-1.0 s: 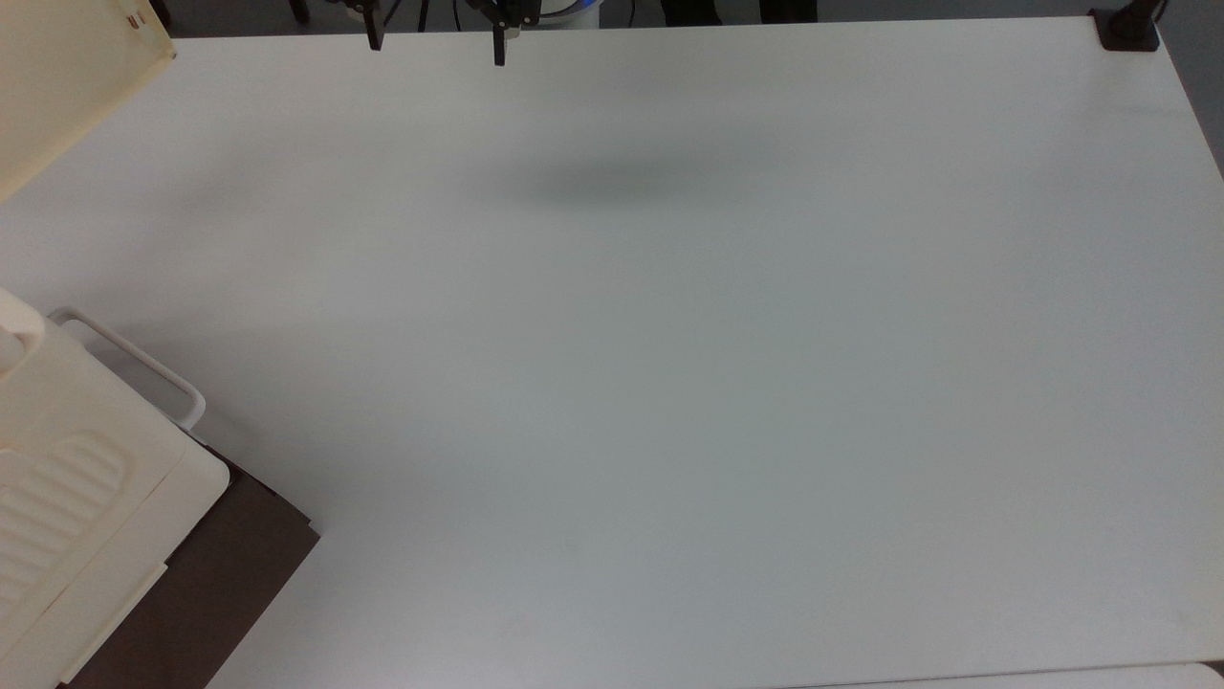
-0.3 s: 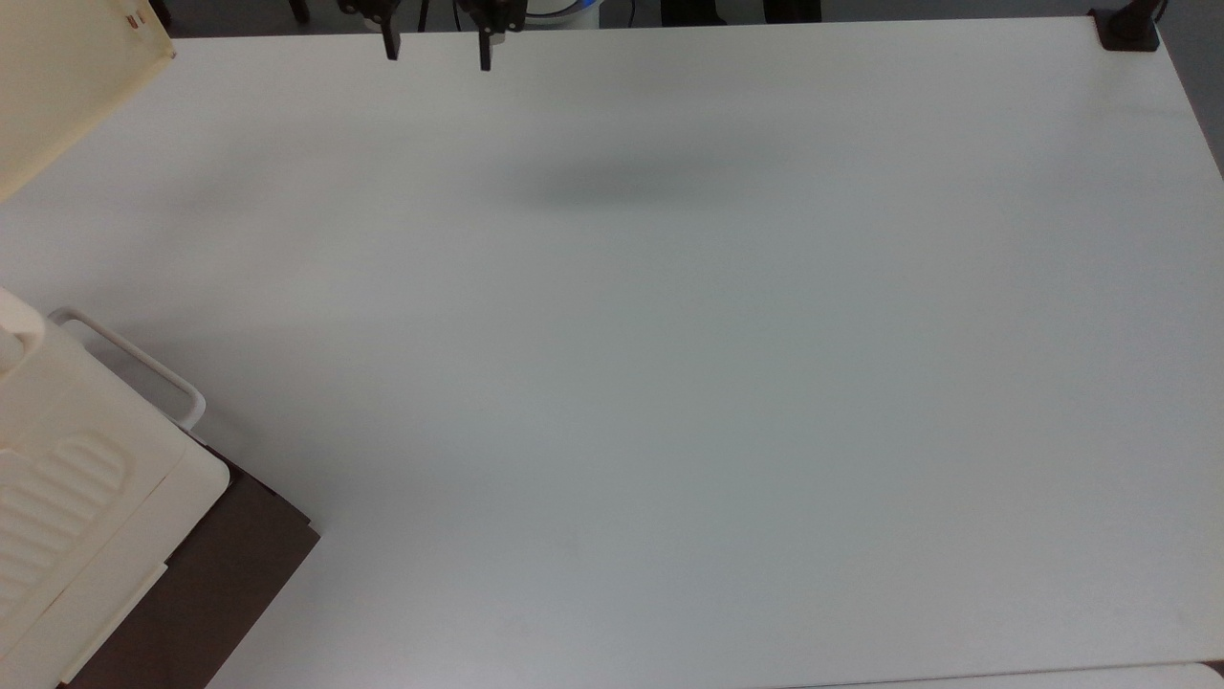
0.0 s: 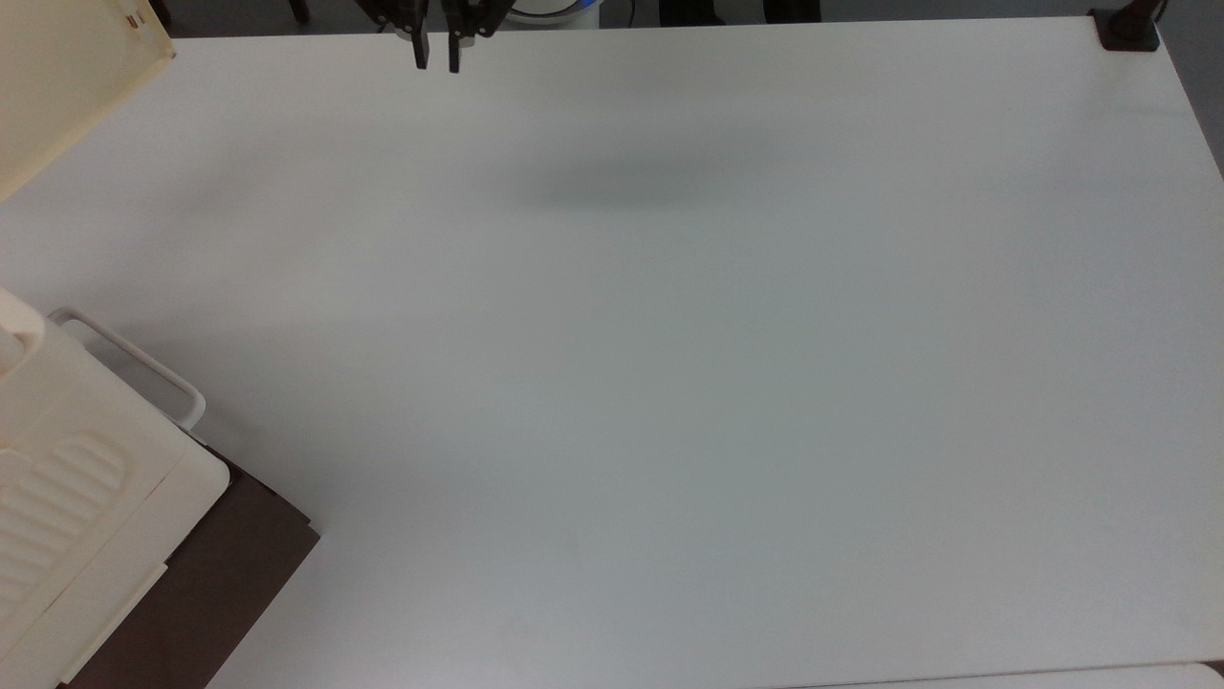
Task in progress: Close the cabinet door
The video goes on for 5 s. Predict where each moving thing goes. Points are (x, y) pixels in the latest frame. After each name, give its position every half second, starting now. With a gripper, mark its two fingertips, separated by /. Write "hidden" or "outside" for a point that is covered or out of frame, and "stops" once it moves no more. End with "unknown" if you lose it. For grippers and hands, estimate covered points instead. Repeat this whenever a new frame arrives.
cream cabinet door with orange handle: (12, 86) (12, 86) (12, 86) (12, 86) (19, 95) (44, 128) (54, 178) (28, 276) (12, 294) (14, 292) (4, 302)
gripper: (421, 67)/(456, 70) (336, 21)/(337, 22) outside outside outside (21, 15)/(22, 15) (1, 112)/(2, 112) outside outside outside outside

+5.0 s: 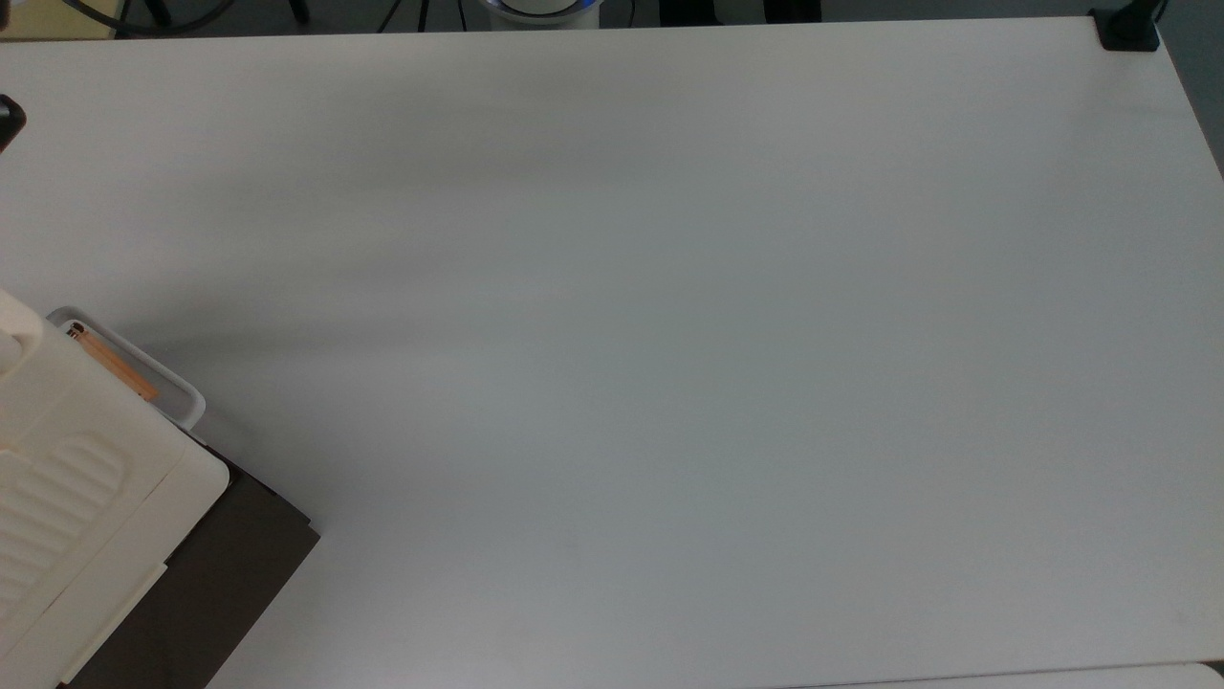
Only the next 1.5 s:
gripper: outside outside (280, 220)/(282, 220) (478, 117)/(479, 117)

